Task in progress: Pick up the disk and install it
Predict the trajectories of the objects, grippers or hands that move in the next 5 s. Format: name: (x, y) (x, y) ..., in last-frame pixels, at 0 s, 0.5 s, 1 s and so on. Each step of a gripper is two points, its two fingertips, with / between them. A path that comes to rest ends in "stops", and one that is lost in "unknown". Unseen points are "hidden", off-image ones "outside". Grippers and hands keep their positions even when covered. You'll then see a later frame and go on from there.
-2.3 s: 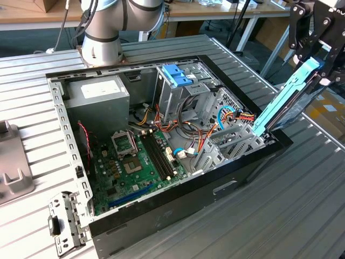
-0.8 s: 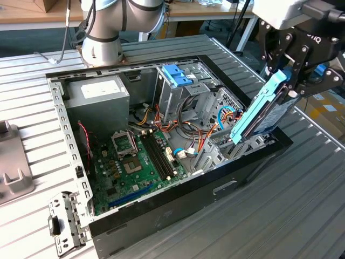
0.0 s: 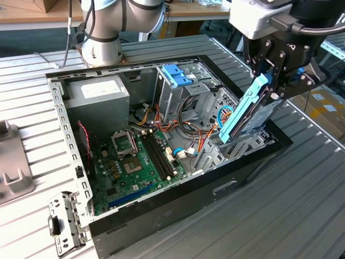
hard disk in blue caddy: (253, 109) (246, 112) (246, 113) (245, 111) (243, 106) (239, 103) (236, 99) (233, 96) (236, 99) (239, 103) (243, 107)
gripper: (257, 90)/(267, 101) (250, 94)/(259, 104) (248, 95)/(257, 106) (248, 92)/(258, 103) (246, 88)/(255, 99) (243, 85)/(252, 96) (239, 82)/(248, 92) (234, 77)/(244, 87) (238, 81)/(248, 91) (241, 84)/(251, 95) (245, 89)/(255, 100)

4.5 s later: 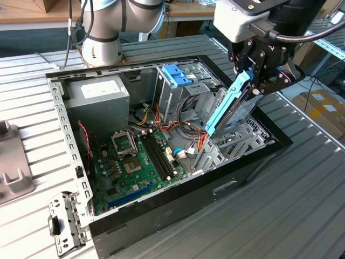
hard disk in blue caddy: (239, 103) (243, 107) (243, 110) (245, 112) (246, 113) (246, 113) (246, 113) (246, 114) (248, 113) (250, 113) (252, 112)
gripper: (241, 84)/(251, 95) (245, 89)/(255, 100) (246, 91)/(256, 102) (248, 95)/(259, 106) (251, 97)/(261, 108) (251, 99)/(262, 110) (252, 99)/(262, 111) (252, 102)/(262, 113) (252, 102)/(262, 113) (253, 102)/(263, 113) (255, 98)/(266, 109)

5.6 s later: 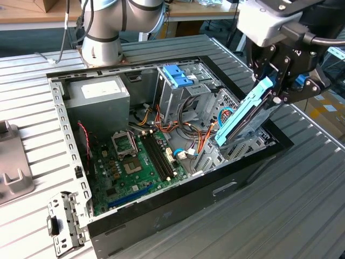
hard disk in blue caddy: (254, 111) (256, 109) (257, 107) (255, 104) (252, 103) (251, 103) (250, 104) (250, 106) (249, 107) (249, 110) (248, 111)
gripper: (260, 92)/(270, 103) (263, 88)/(274, 99) (262, 87)/(273, 98) (260, 86)/(271, 96) (255, 83)/(266, 92) (254, 84)/(265, 93) (254, 85)/(265, 94) (254, 87)/(265, 96) (254, 89)/(265, 98) (253, 91)/(263, 101) (251, 94)/(261, 103)

